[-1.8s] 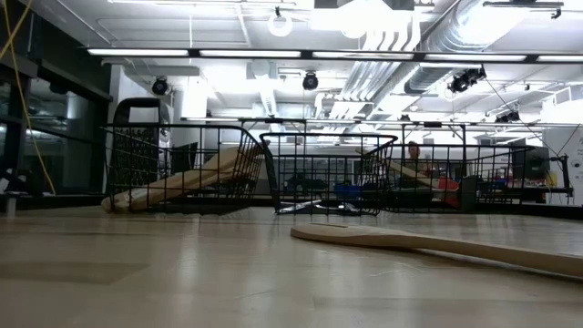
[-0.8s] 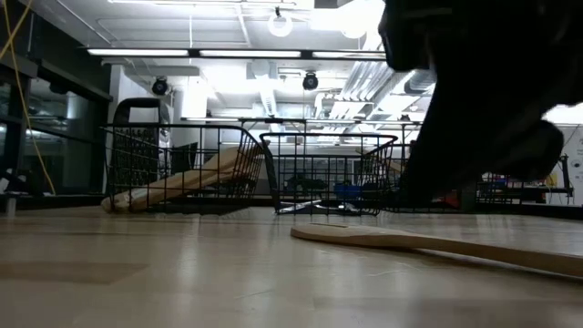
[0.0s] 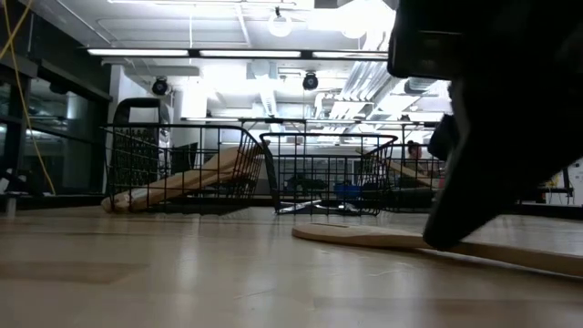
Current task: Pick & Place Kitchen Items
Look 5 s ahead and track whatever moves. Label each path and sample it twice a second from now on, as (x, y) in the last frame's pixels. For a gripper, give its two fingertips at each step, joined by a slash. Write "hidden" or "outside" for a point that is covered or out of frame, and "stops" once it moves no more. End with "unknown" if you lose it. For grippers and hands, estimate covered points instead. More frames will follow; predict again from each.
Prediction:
wooden spoon: (448, 245) (463, 241) (480, 237) (496, 232) (507, 229) stops
robot's right gripper: (434, 232)/(434, 232) (491, 265)/(491, 265) (542, 278)/(541, 277) (567, 235)/(566, 235) (567, 171)/(567, 171) outside outside outside outside outside outside

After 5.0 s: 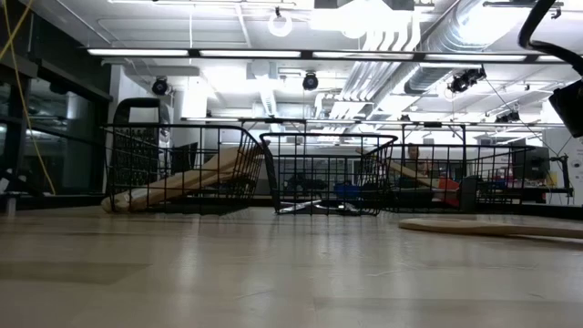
wooden spoon: (504, 229) (483, 210) (446, 110) (410, 11) (378, 4) (357, 3) (349, 5) (320, 17) (276, 38) (248, 60) (221, 82)
robot's left gripper: outside outside outside outside outside outside outside outside outside (236, 6)/(241, 5) (219, 60)/(224, 61)
robot's right gripper: outside outside (543, 135)/(542, 141) outside outside outside outside outside outside outside outside

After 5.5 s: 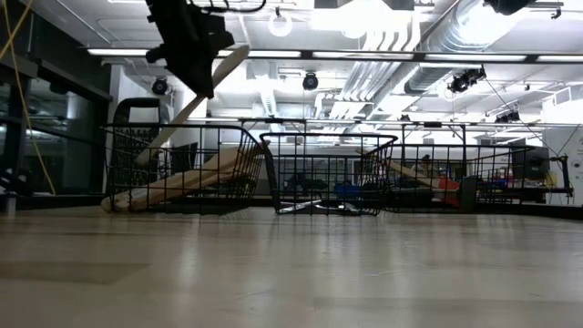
wooden spoon: (193, 104) (191, 121) (191, 141) (190, 157) (188, 165) (187, 174) (186, 179) stops
robot's left gripper: (206, 95)/(211, 95) (204, 115)/(209, 113) (205, 138)/(210, 137) (207, 155)/(212, 154) (207, 158)/(211, 158) (205, 158)/(212, 158) (215, 147)/(220, 147) (210, 96)/(215, 95) (202, 75)/(204, 66) (182, 63)/(180, 54) (158, 75)/(155, 66)
robot's right gripper: outside outside outside/(403, 17) outside/(403, 18) outside/(403, 18) outside/(404, 19) outside/(397, 21) (406, 29)/(412, 69) outside/(426, 38) (446, 31)/(420, 68) (457, 49)/(434, 82)

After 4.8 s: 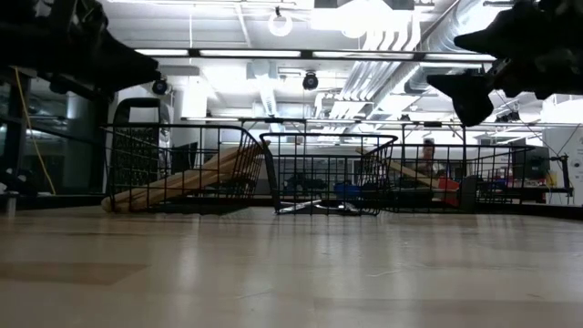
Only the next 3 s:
robot's left gripper: (163, 72)/(160, 63) (154, 87)/(150, 79) (151, 97)/(148, 91) (152, 85)/(144, 78) stops
robot's right gripper: (453, 43)/(427, 77) (473, 53)/(448, 86) (484, 58)/(457, 90) stops

